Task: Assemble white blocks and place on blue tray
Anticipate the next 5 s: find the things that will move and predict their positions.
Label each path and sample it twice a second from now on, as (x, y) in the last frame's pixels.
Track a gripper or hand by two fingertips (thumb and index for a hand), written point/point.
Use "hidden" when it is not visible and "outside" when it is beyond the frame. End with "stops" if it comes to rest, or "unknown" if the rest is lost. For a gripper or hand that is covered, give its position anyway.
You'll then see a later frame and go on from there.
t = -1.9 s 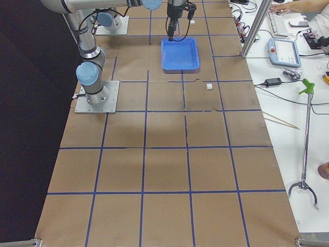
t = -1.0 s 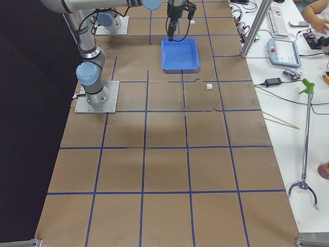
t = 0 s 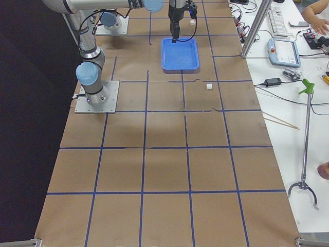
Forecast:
small white block: (192, 22) (192, 22) hidden hidden hidden hidden (188, 23) (186, 31) (185, 38) (183, 44) (181, 49)
right gripper: (174, 43)/(173, 34) (184, 45)/(173, 36) (197, 51)/(182, 46) (208, 58)/(190, 56) (215, 66)/(200, 64) (222, 74)/(210, 73) (224, 80)/(213, 79) (219, 84)/(209, 83) (215, 87)/(207, 85) stops
left gripper: outside outside outside outside outside outside (187, 21)/(189, 24) (185, 31)/(189, 32) (182, 39)/(187, 39) (180, 44)/(186, 44) (178, 50)/(184, 50)

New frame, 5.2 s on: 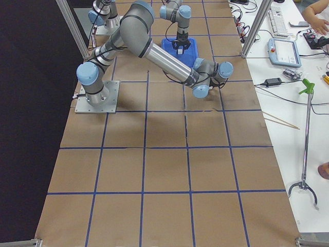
small white block: (209, 86) (213, 83) (216, 80) (212, 74) (207, 67) (198, 61) (189, 55) (183, 52) (182, 53) (181, 54) (180, 55)
right gripper: (213, 87)/(207, 86) (216, 84)/(210, 83) (219, 81)/(213, 80) (215, 74)/(209, 73) (210, 67)/(204, 67) (201, 61)/(195, 61) (192, 55)/(186, 55) (187, 52)/(181, 52) (185, 53)/(180, 53) (184, 54)/(178, 54) (183, 55)/(177, 55)
left gripper: (177, 52)/(183, 52) (175, 42)/(184, 41) (173, 33)/(186, 31) (171, 21)/(181, 17) (170, 11)/(176, 6) (172, 8)/(176, 5) (174, 4)/(176, 4) (175, 2)/(176, 4) stops
human hand: (317, 31)/(325, 34) (317, 31)/(325, 34) (317, 31)/(325, 34) (320, 27)/(327, 32) (323, 24)/(328, 29) outside outside outside outside outside outside

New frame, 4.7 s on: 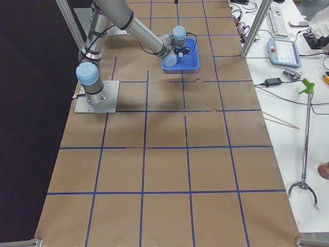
right gripper: (184, 55)/(178, 55) (182, 55)/(177, 55) (181, 55)/(176, 55) (182, 55)/(176, 55) (182, 55)/(177, 55) (182, 55)/(177, 55) (183, 55)/(177, 55) (183, 55)/(176, 55) (183, 55)/(176, 55) (187, 54)/(177, 53) (191, 52)/(179, 51)

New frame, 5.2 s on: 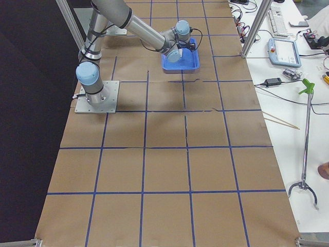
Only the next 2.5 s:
right gripper: (192, 51)/(179, 50) (194, 52)/(181, 48) (197, 52)/(183, 46) (190, 54)/(182, 43) (179, 47)/(178, 37) (175, 41)/(176, 34)

